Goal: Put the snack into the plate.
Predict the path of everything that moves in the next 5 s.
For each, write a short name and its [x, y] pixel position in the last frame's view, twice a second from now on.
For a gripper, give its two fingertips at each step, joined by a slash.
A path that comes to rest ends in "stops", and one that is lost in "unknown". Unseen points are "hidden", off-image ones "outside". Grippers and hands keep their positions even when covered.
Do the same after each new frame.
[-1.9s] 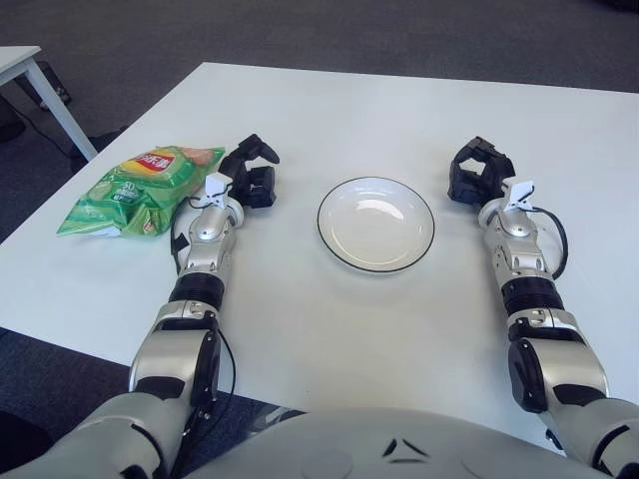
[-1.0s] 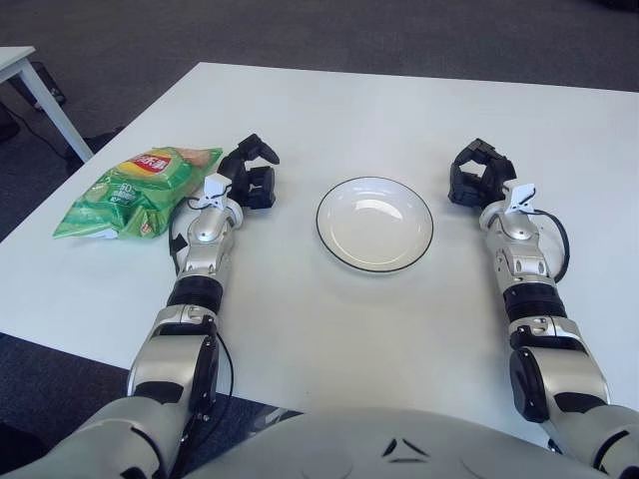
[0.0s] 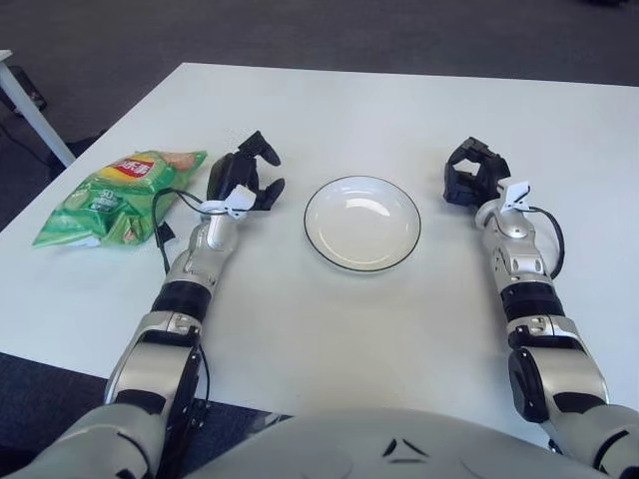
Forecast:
green chip bag: [121, 200] [101, 207] [100, 207] [101, 206] [101, 206] [101, 206] [101, 206] [101, 206] [101, 206] [102, 205] [97, 199]
left gripper: [283, 181]/[279, 165] [273, 192]/[269, 174] [252, 192]/[244, 168] [222, 188]/[210, 155] [211, 186]/[193, 145] [199, 185]/[178, 122] [193, 185]/[163, 115] [180, 195]/[150, 134] [168, 206]/[137, 153] [159, 217]/[138, 160] [149, 214]/[131, 158]

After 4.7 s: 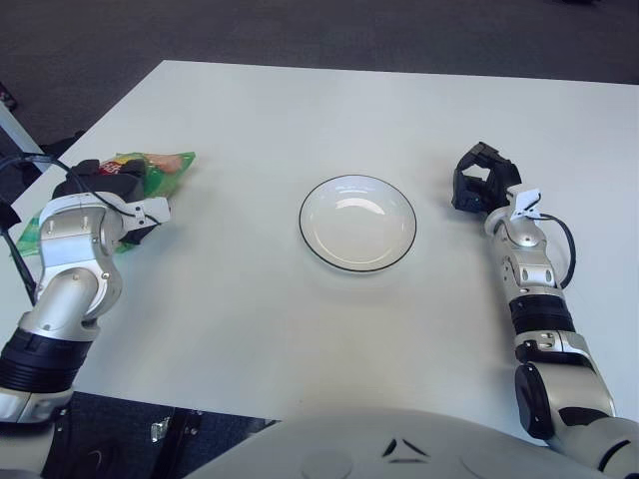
green chip bag: [103, 205] [93, 195] [84, 186] [83, 181] [89, 178] [109, 180] [129, 183] [147, 187] [154, 195] stops
left gripper: [156, 222]/[139, 163] [144, 209]/[126, 155] [132, 197]/[113, 148] [127, 189]/[115, 148] [125, 185]/[127, 155] [149, 183]/[149, 154] [173, 181]/[170, 154] [197, 180]/[193, 154] [217, 182]/[216, 156] [228, 177]/[230, 151] [233, 176]/[237, 151]

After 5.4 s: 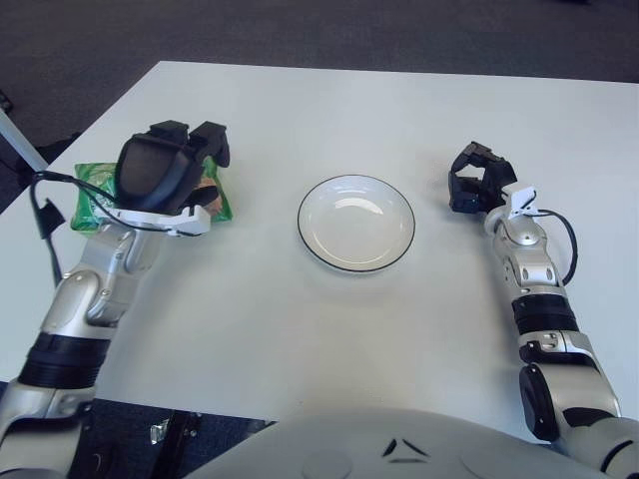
green chip bag: [154, 195] [154, 195] [154, 195] [154, 192] [154, 180] [155, 168] [154, 156] [155, 157] [156, 156] [163, 153] [186, 142]
left gripper: [217, 191]/[225, 166] [197, 201]/[189, 165] [188, 212]/[175, 156] [183, 220]/[168, 147] [185, 216]/[170, 142] [187, 211]/[171, 138] [194, 194]/[168, 125] [190, 177]/[166, 135] [185, 171]/[169, 134] [191, 166]/[182, 131] [212, 154]/[210, 123]

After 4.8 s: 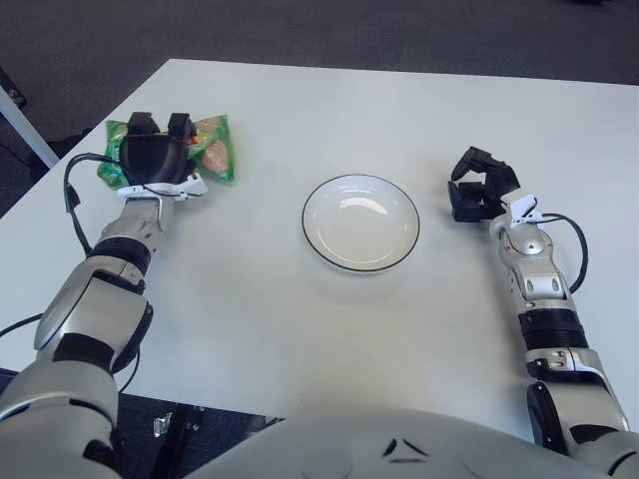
green chip bag: [167, 151] [216, 129] [241, 117] [299, 128] [358, 169] [371, 192] [371, 207] stops
left gripper: [195, 164]/[190, 130] [238, 141]/[240, 113] [256, 127]/[264, 97] [302, 138]/[317, 109] [353, 174]/[371, 152] [371, 195]/[391, 179] [378, 215]/[394, 202] [371, 225]/[394, 208] [361, 232]/[394, 211] [346, 242]/[394, 212] [322, 255]/[405, 202]

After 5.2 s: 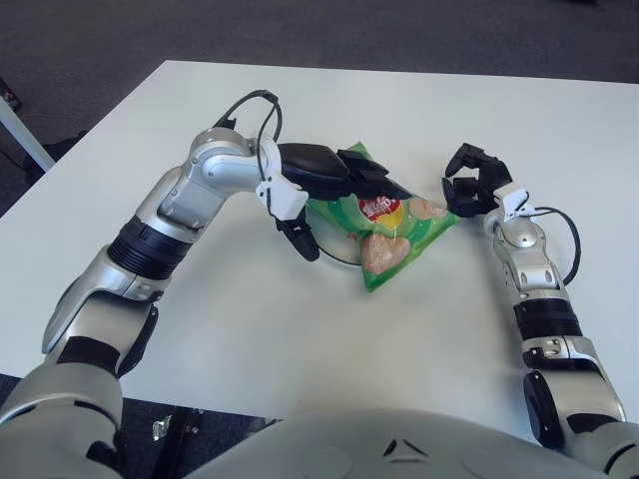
left gripper: [315, 258]/[410, 197] [304, 246]/[409, 174] [290, 205]/[358, 104] [284, 171]/[313, 66] [265, 150]/[270, 88] [231, 147]/[236, 121] [229, 159]/[236, 142] [233, 163]/[240, 150] [236, 165]/[242, 155] [240, 166]/[245, 159] [244, 168]/[247, 163]
right gripper: [444, 180]/[446, 175] [444, 179]/[446, 174] [445, 179]/[447, 174] [445, 179]/[447, 175] [445, 179]/[447, 175] [444, 179]/[446, 174] [444, 179]/[446, 174] [445, 179]/[447, 174] [447, 177]/[450, 173] [457, 173]/[461, 169] [469, 167]/[473, 166]

